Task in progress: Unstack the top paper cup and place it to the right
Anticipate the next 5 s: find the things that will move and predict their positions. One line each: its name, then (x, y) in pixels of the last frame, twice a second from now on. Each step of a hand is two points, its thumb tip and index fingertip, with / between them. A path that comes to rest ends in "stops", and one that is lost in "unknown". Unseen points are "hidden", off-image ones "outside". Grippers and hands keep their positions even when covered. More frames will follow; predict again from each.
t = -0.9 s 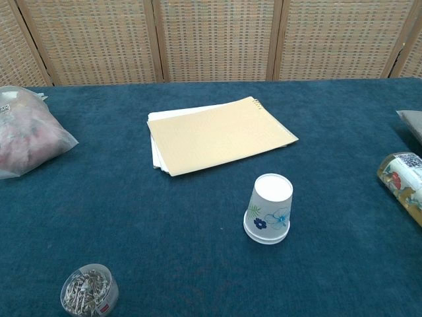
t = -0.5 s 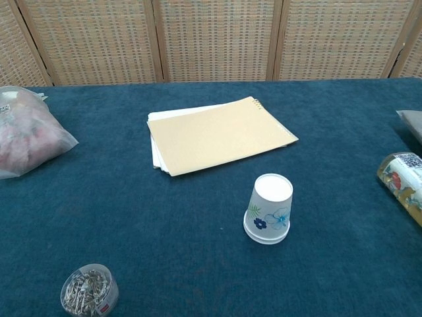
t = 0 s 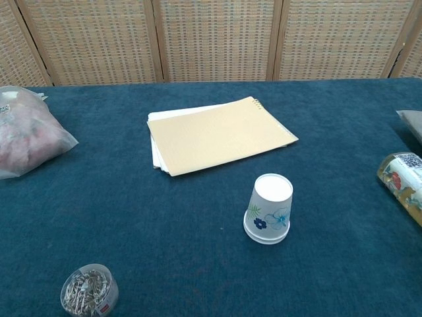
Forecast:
paper cup with blue flowers: (269, 207) (269, 207) (269, 207) (269, 207) (269, 207) (269, 207) (269, 207) (269, 207) (269, 207) (270, 206) (270, 199)
paper cup with green flowers: (268, 212) (268, 212) (268, 212) (268, 212) (268, 212) (268, 212) (268, 212) (268, 212) (268, 212) (269, 211) (269, 203)
silver robot hand with black fingers: outside (411, 190)/(354, 84) (338, 196)/(287, 120) (291, 205)/(244, 147) (301, 205)/(257, 157) (292, 208)/(252, 164) (288, 205)/(253, 166) (288, 209)/(252, 170) (291, 210)/(258, 174) (289, 206)/(260, 173) (290, 198)/(260, 166)

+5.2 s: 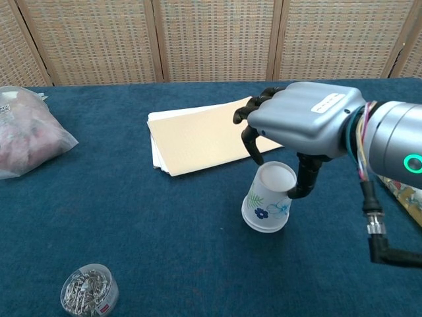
paper cup with blue flowers: (270, 195) (276, 186) (293, 169) (309, 147) (319, 133) (336, 139) (356, 164) (377, 187) (380, 194) stops
paper cup with green flowers: (269, 199) (275, 190) (287, 190) (292, 189) (289, 195) stops
silver robot hand with black fingers: (290, 194)/(260, 162) (295, 184)/(266, 153) (312, 165)/(282, 136) (329, 140)/(296, 113) (339, 123)/(305, 97) (356, 131)/(325, 104) (377, 157)/(350, 130) (398, 181)/(376, 153) (411, 176)/(371, 130) (419, 162)/(376, 107) outside

